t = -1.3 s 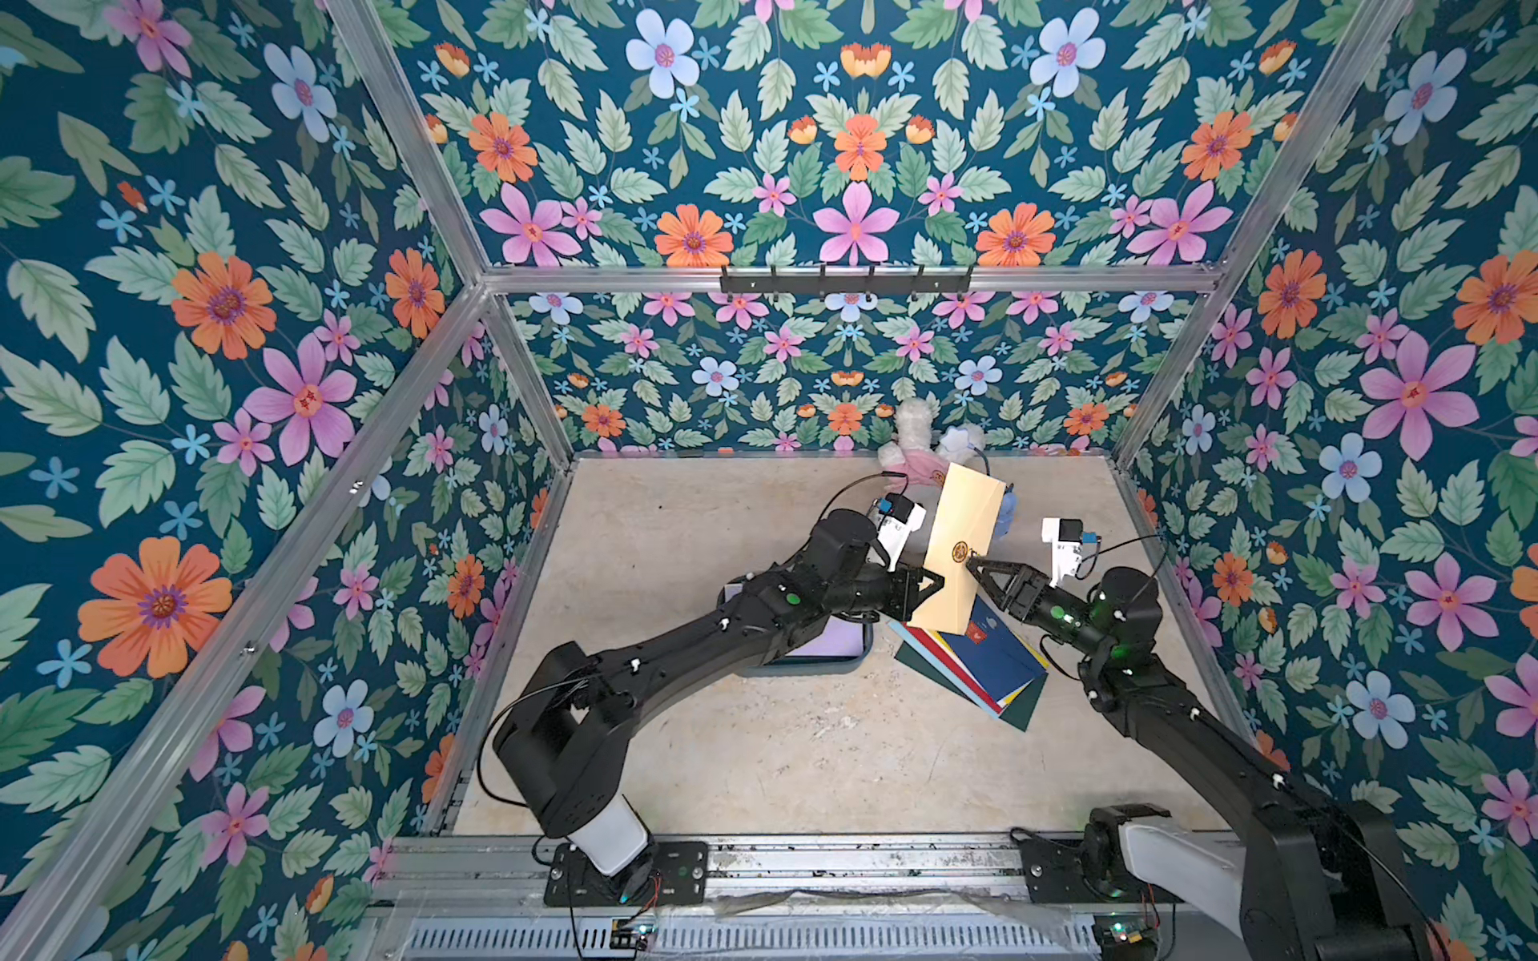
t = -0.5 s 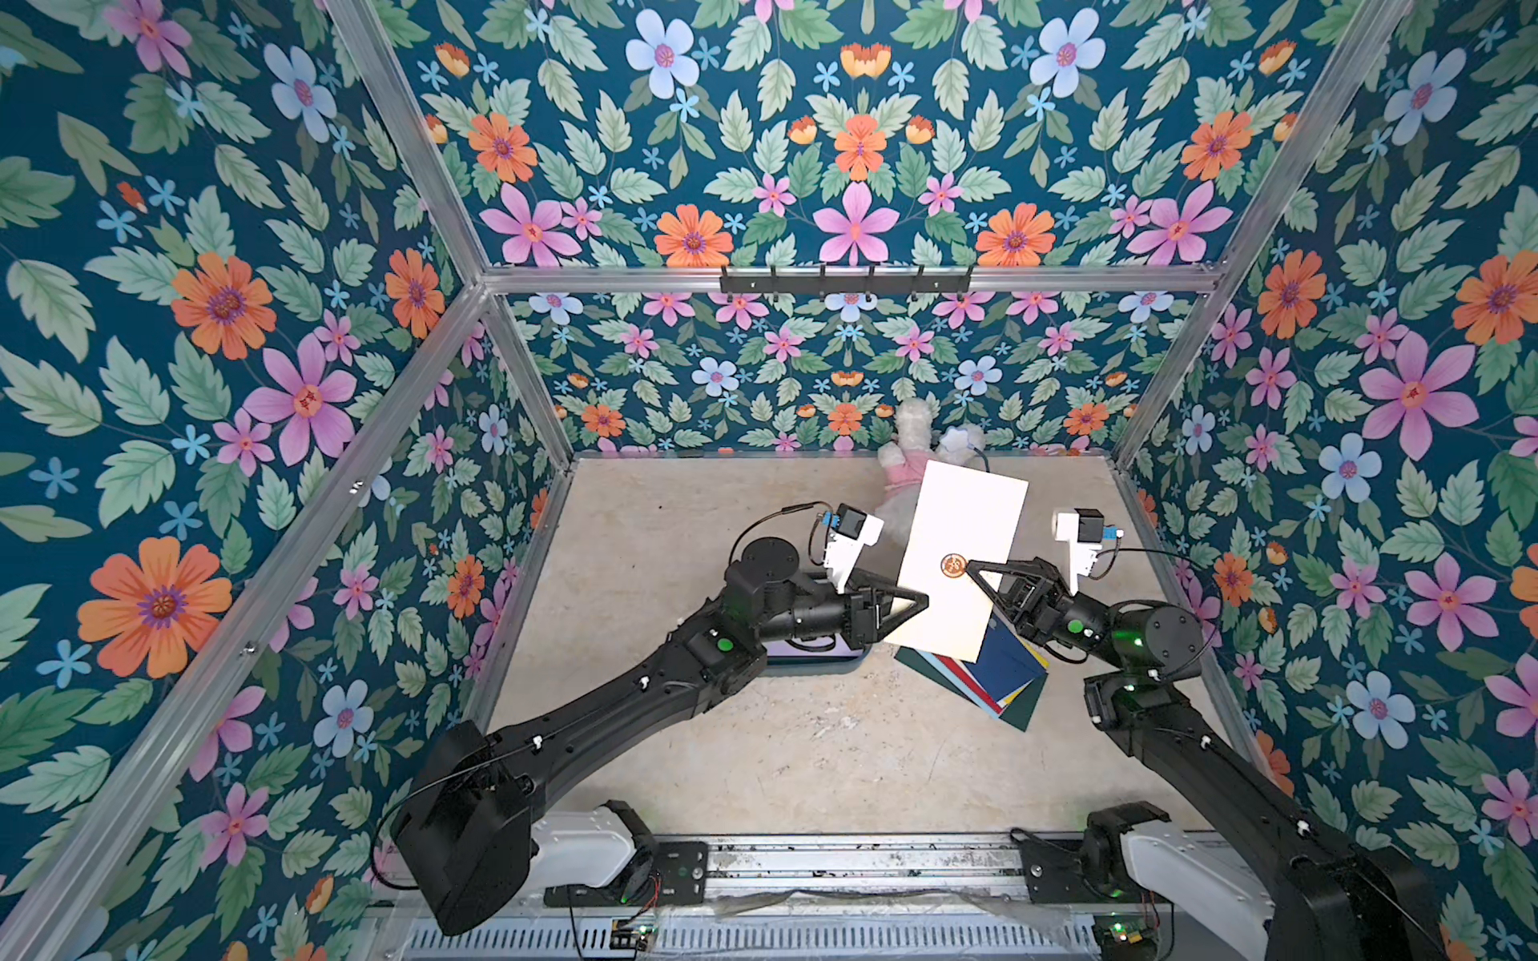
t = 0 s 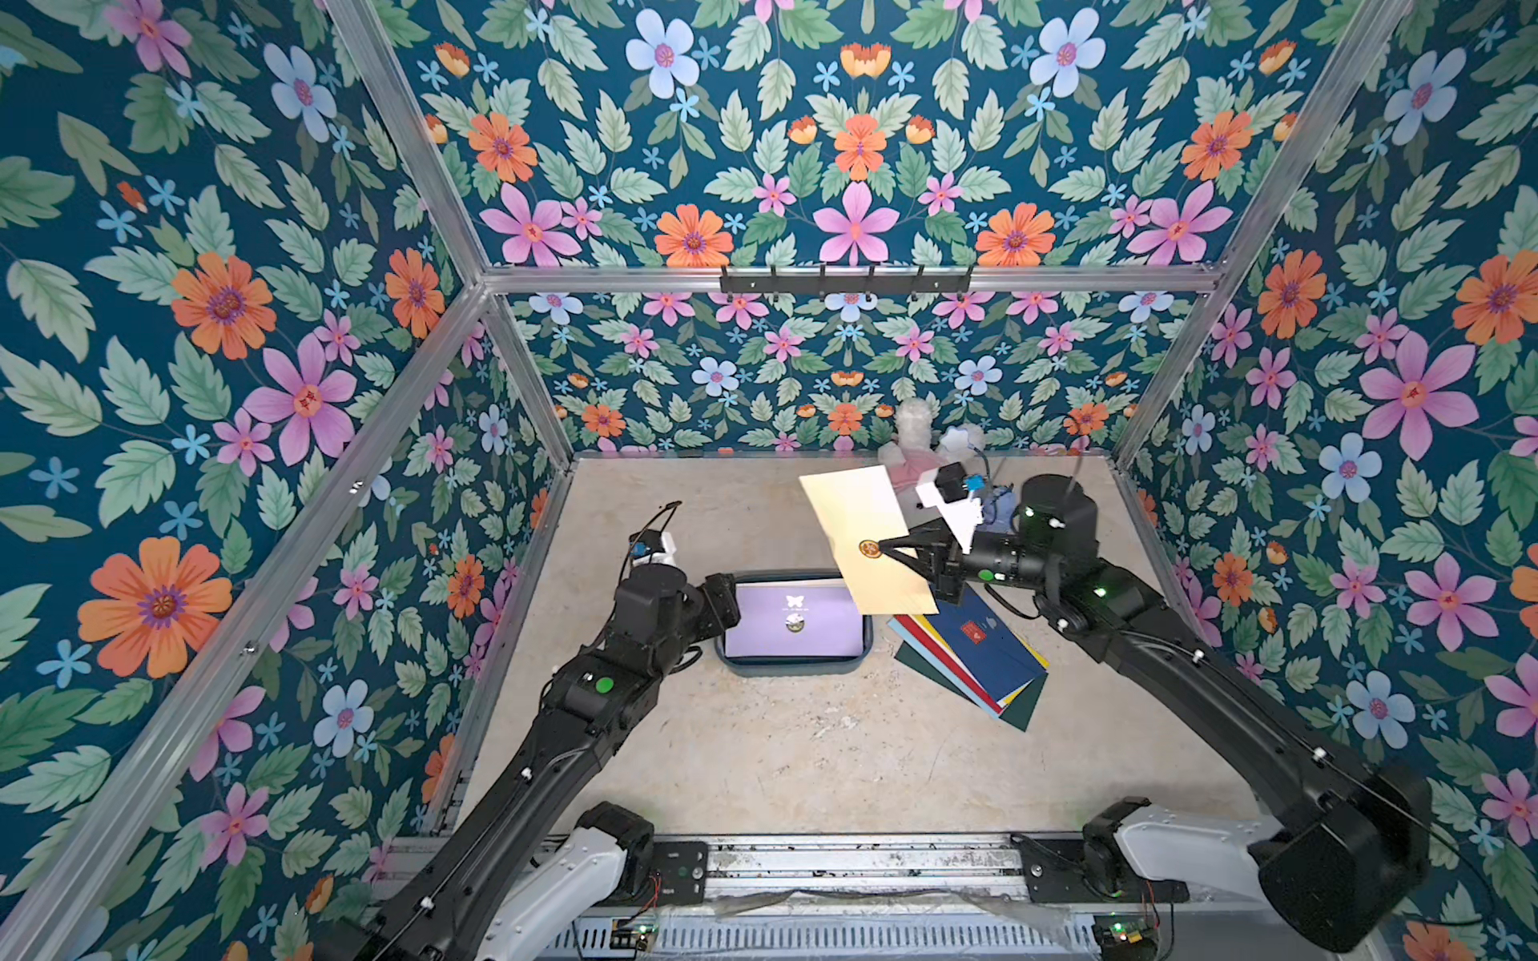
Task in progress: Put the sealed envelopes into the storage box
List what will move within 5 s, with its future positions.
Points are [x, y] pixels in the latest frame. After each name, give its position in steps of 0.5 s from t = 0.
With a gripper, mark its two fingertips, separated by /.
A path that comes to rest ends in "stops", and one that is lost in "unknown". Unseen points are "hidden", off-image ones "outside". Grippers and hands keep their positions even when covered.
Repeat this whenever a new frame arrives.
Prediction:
cream envelope with gold seal: [868, 543] [843, 570] [818, 597] [793, 625] stops
robot's left gripper: [688, 594]/[735, 580] [623, 606]/[678, 590] [615, 610]/[671, 594] [618, 608]/[674, 593] [626, 610]/[683, 597] [673, 607]/[721, 599] [830, 609]/[866, 609] [924, 613]/[956, 612] [927, 630]/[959, 629] stops
robot's right gripper: [881, 543]/[882, 542] [812, 570]/[812, 569] [799, 608]/[799, 607] [794, 637]/[793, 619] [788, 610]/[790, 588] [842, 554]/[858, 539] [984, 582]/[1000, 590] [1002, 600]/[1018, 612] [996, 605]/[1011, 618] [992, 608]/[1007, 621] [984, 610]/[998, 622]

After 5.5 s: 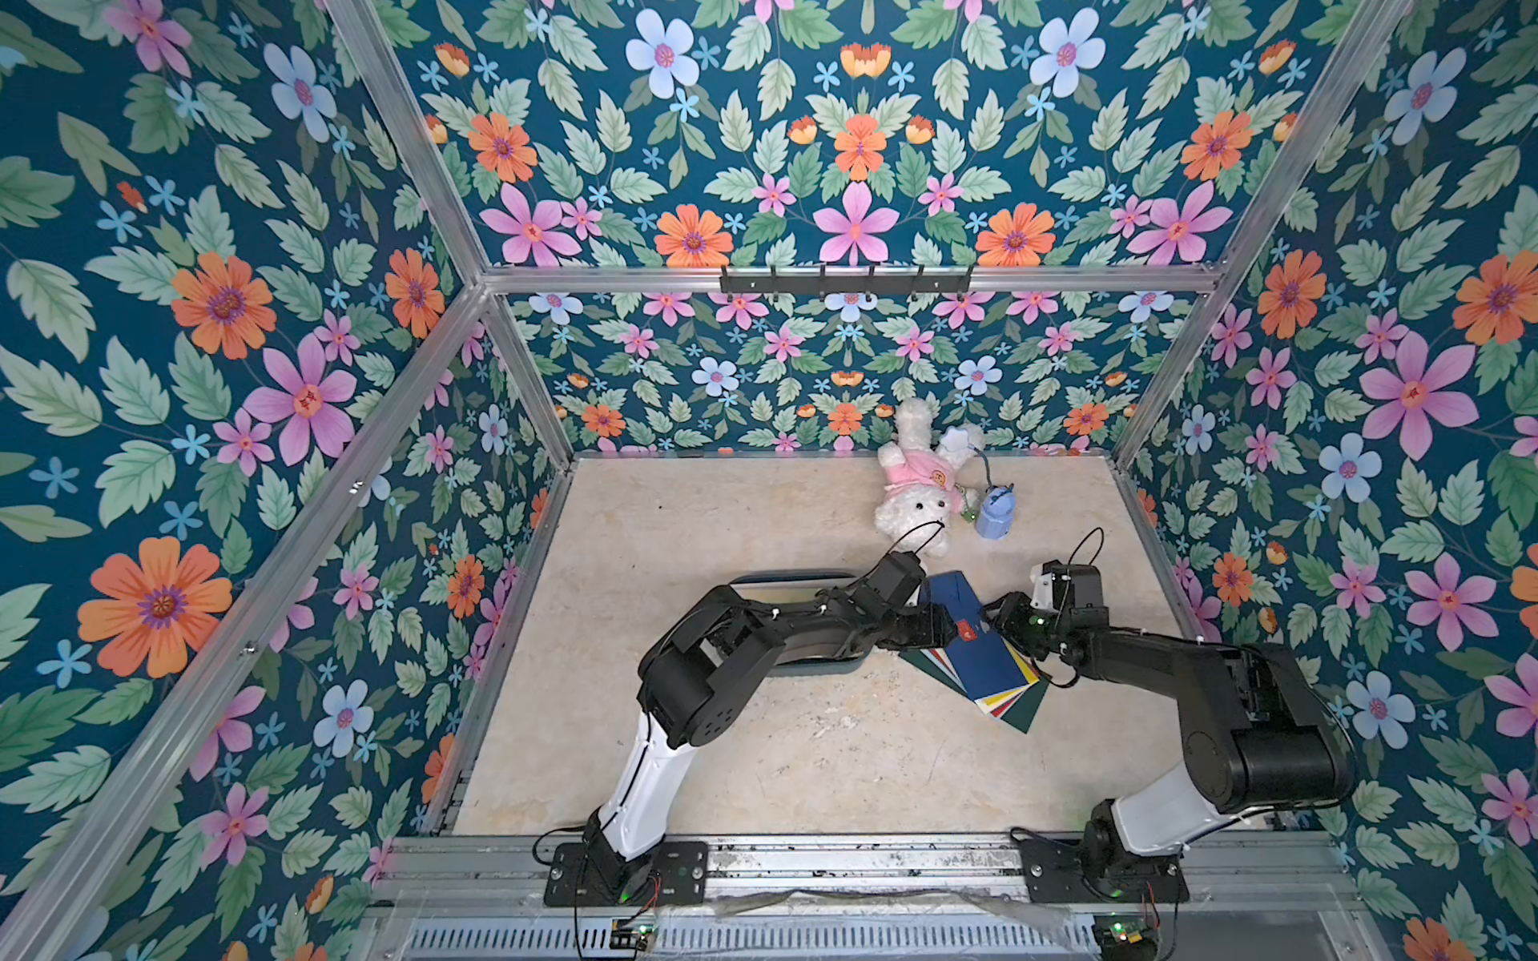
navy envelope with red seal: [968, 634] [966, 639] [966, 639] [964, 641] [966, 641] [961, 641] [961, 641] [961, 641] [964, 639] [960, 610] [953, 592]
robot's left gripper: [927, 633]/[958, 631] [925, 633]/[956, 630] [925, 629]/[956, 627] [925, 628]/[956, 627] [922, 638]/[954, 636] [926, 637]/[957, 635] [927, 637]/[954, 635] [928, 638]/[941, 637] [934, 634]/[935, 634] [947, 606]/[947, 606] [921, 580]/[922, 580]
robot's right gripper: [980, 611]/[993, 623] [980, 613]/[994, 624] [980, 612]/[994, 623] [976, 608]/[989, 619] [979, 617]/[992, 628] [969, 617]/[981, 627] [958, 619]/[969, 628] [953, 620]/[964, 629] [954, 616]/[966, 625] [986, 583]/[1002, 595] [989, 579]/[1005, 579]

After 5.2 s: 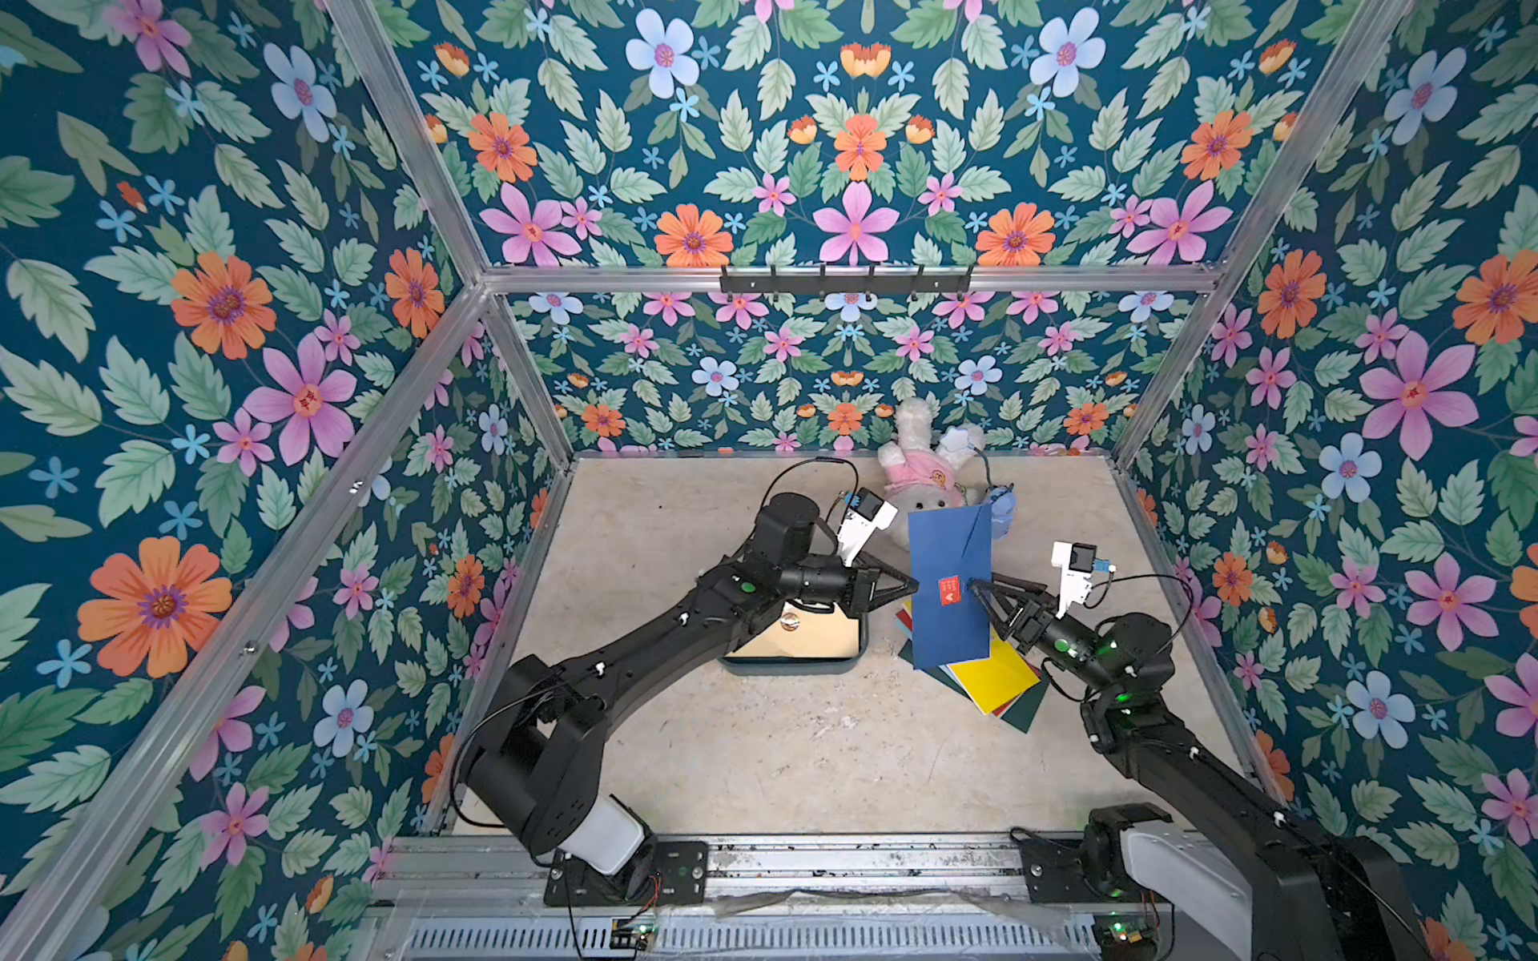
navy envelope with red seal: [949, 586] [937, 586] [880, 545] [815, 565] [800, 591] [794, 593] [790, 596] [790, 606] [792, 617] stops
robot's left gripper: [915, 582]/[916, 583] [902, 581]/[902, 582] [721, 559]/[769, 552] [651, 604]/[706, 590] [640, 611]/[696, 597] [639, 612]/[696, 598] [639, 613]/[696, 599] [640, 613]/[696, 600] [643, 614]/[699, 600] [695, 612]/[740, 603] [869, 624]/[904, 622]
robot's right gripper: [973, 582]/[985, 576] [962, 584]/[962, 584] [898, 541]/[899, 541] [820, 552]/[820, 551] [799, 584]/[799, 583] [794, 589]/[794, 588] [789, 585]/[788, 584] [792, 598]/[792, 597] [793, 609]/[792, 593] [839, 563]/[847, 547] [984, 582]/[1000, 587]

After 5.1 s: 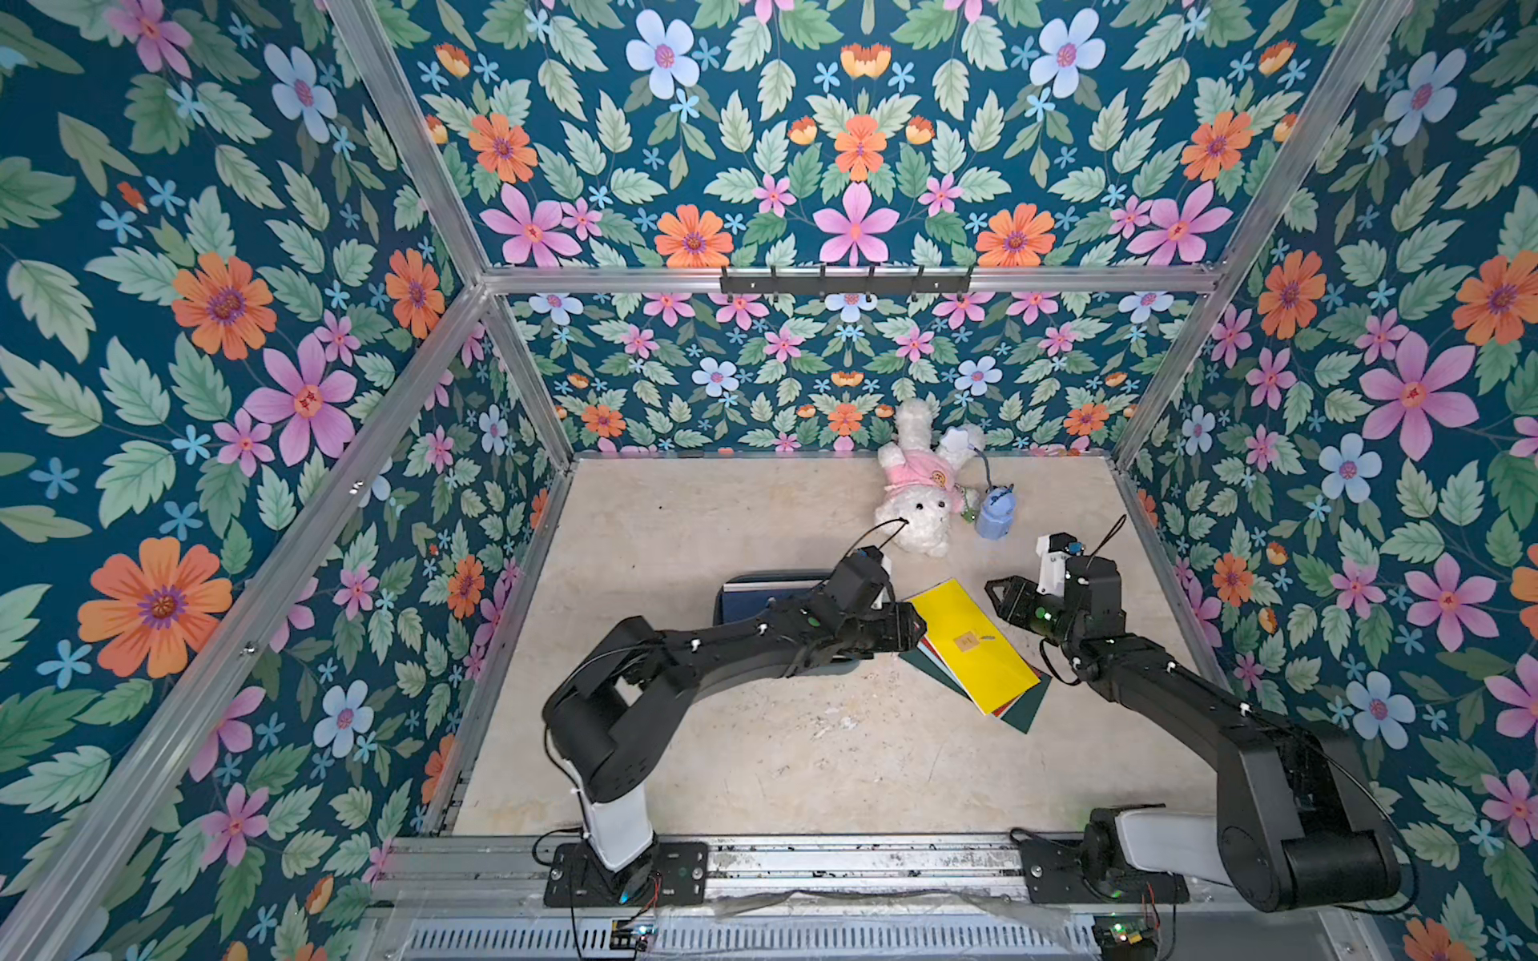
yellow envelope: [971, 644] [971, 644] [965, 648] [962, 649] [960, 646] [959, 644] [959, 644] [961, 641] [964, 641] [963, 645] [917, 616]
robot's left gripper: [890, 627]/[923, 624] [913, 636]/[943, 632] [918, 639]/[948, 634] [916, 639]/[946, 634] [914, 639]/[944, 635] [914, 639]/[944, 635] [915, 641]/[945, 636] [914, 641]/[945, 636] [914, 641]/[946, 636] [923, 635]/[954, 631] [898, 594]/[931, 592]
robot's right gripper: [987, 585]/[1003, 591] [982, 607]/[998, 617] [975, 614]/[990, 625] [966, 616]/[980, 626] [965, 613]/[978, 622] [965, 608]/[977, 617] [971, 611]/[977, 615] [972, 617]/[973, 618] [984, 613]/[984, 613] [981, 618]/[981, 618] [984, 575]/[984, 575]

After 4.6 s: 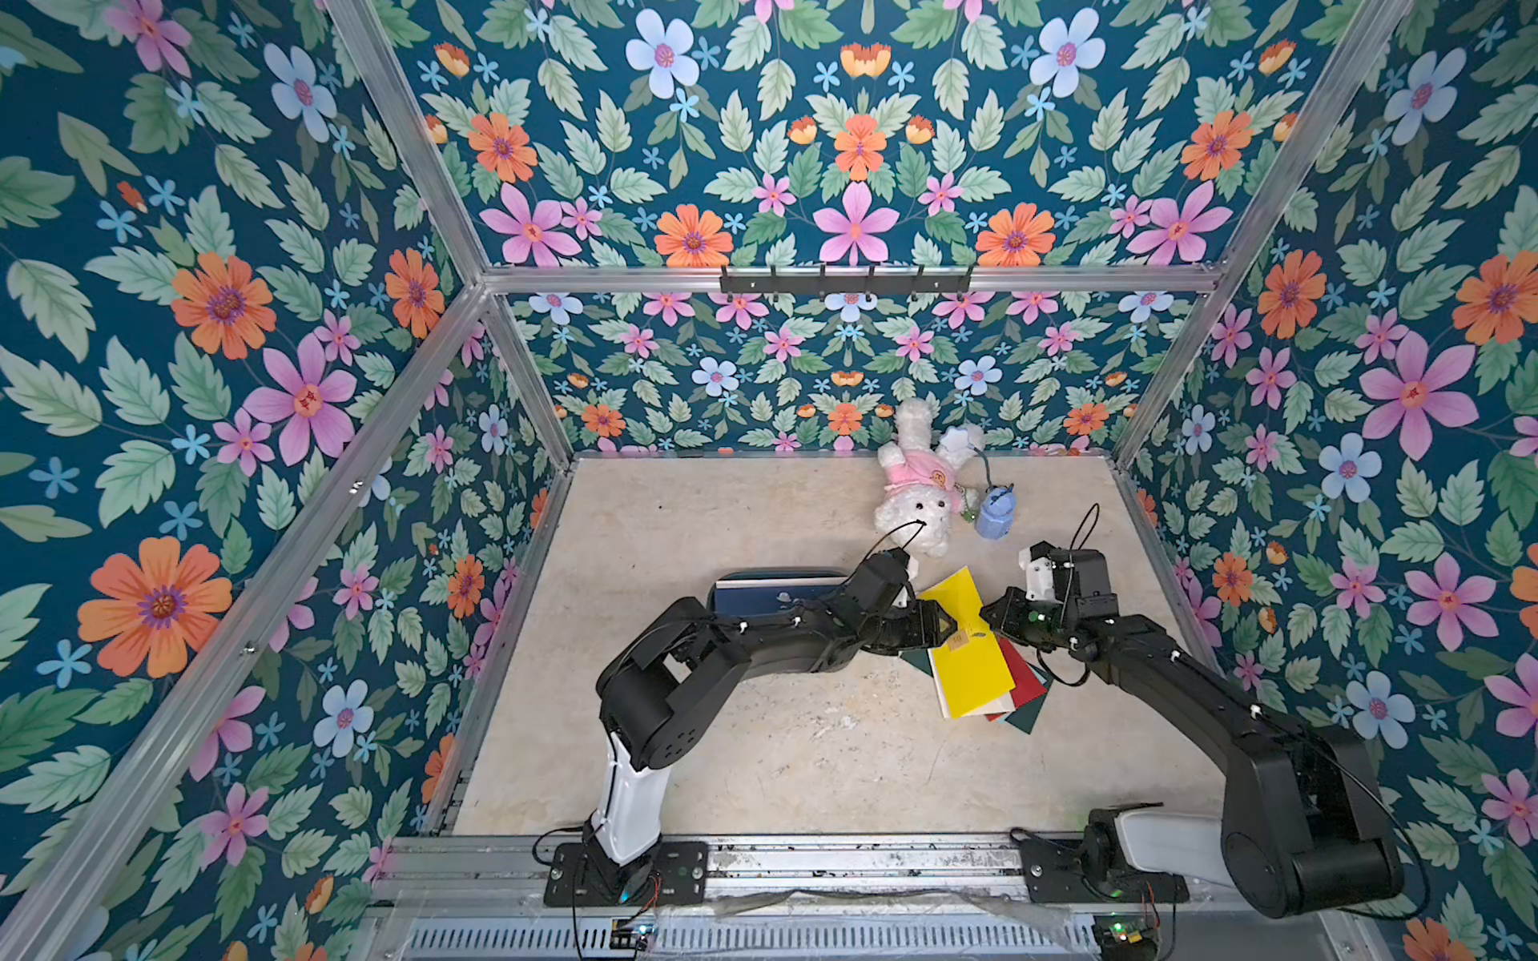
yellow envelope: [961, 644] [902, 606] [842, 568] [798, 579] [791, 611] [782, 603] [782, 608] [783, 617] stops
robot's left gripper: [925, 629]/[956, 625] [851, 585]/[883, 581] [707, 580]/[742, 568] [668, 603]/[707, 590] [667, 614]/[707, 600] [667, 617]/[707, 603] [670, 619]/[713, 605] [705, 613]/[741, 599] [847, 619]/[882, 616] [921, 631]/[955, 630] [918, 644]/[951, 642]
robot's right gripper: [982, 612]/[982, 612] [969, 564]/[969, 564] [851, 521]/[852, 521] [786, 549]/[786, 549] [779, 579]/[779, 579] [771, 572]/[771, 572] [771, 586]/[773, 575] [804, 562]/[811, 550] [967, 585]/[983, 589] [986, 626]/[1004, 636] [980, 633]/[998, 644]

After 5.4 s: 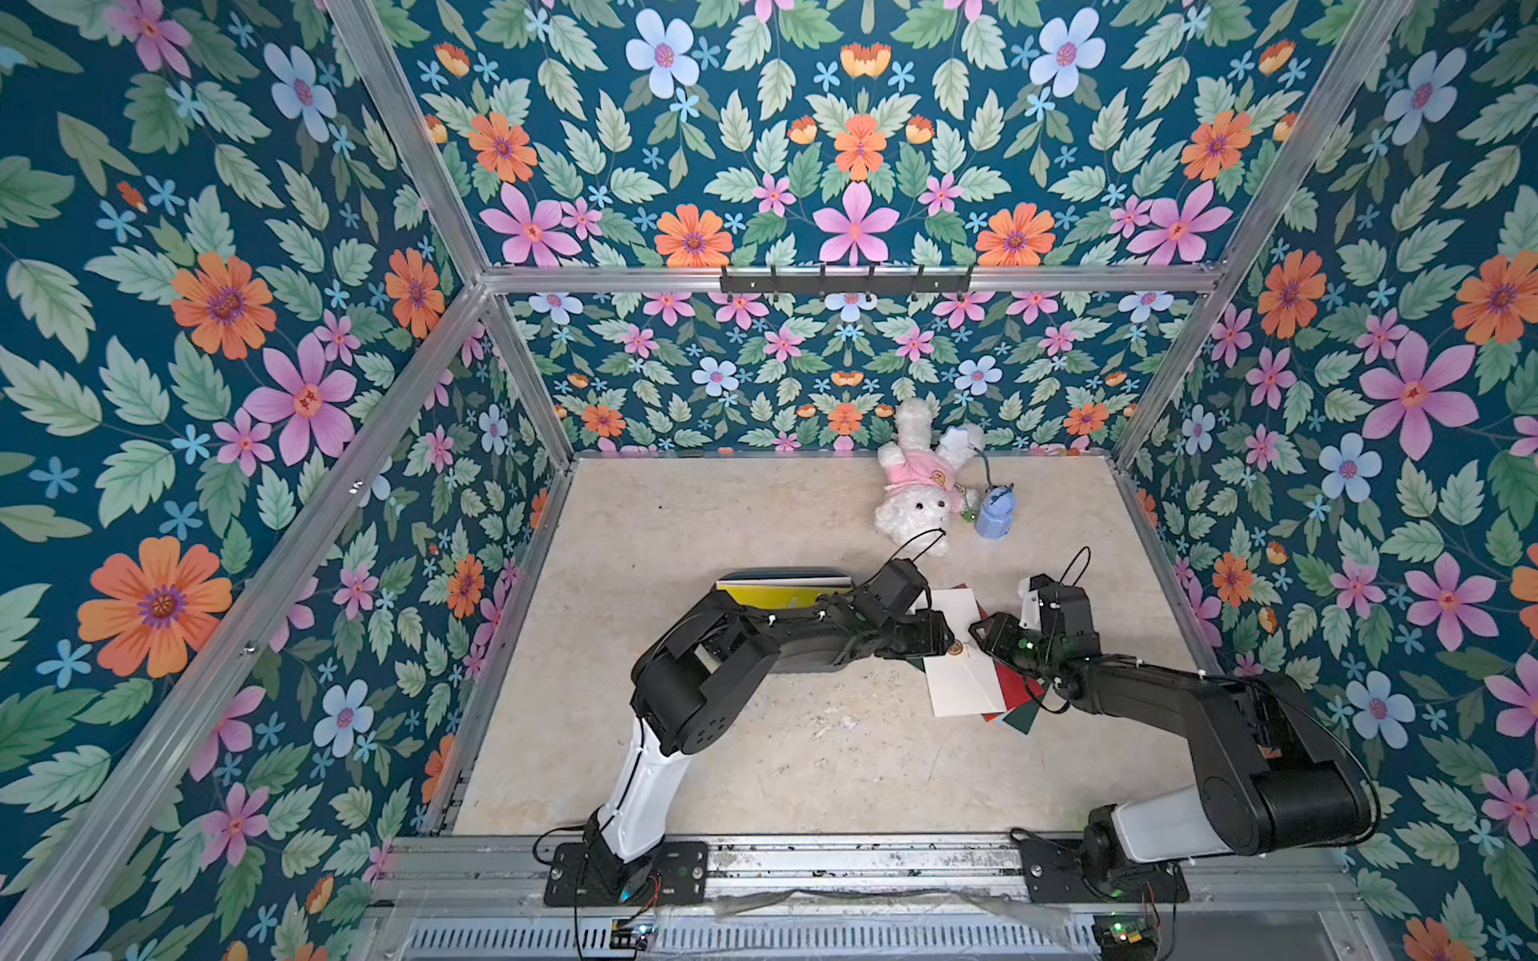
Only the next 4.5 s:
white envelope with brown seal: [959, 651] [955, 649] [953, 646] [959, 641] [940, 569] [819, 567] [786, 591] [783, 605] [783, 614] [783, 620]
robot's left gripper: [922, 643]/[954, 640] [921, 642]/[953, 639] [920, 642]/[951, 639] [923, 643]/[955, 640] [867, 577]/[905, 577] [671, 597]/[712, 582] [648, 611]/[692, 596] [649, 611]/[693, 596] [653, 614]/[700, 599] [726, 615]/[763, 607]
robot's right gripper: [970, 629]/[985, 639] [967, 629]/[981, 638] [963, 619]/[974, 627] [969, 623]/[969, 623] [945, 555]/[946, 555] [814, 556]/[814, 556] [780, 580]/[780, 579] [774, 595]/[774, 595] [773, 604]/[774, 590] [851, 557]/[860, 548]

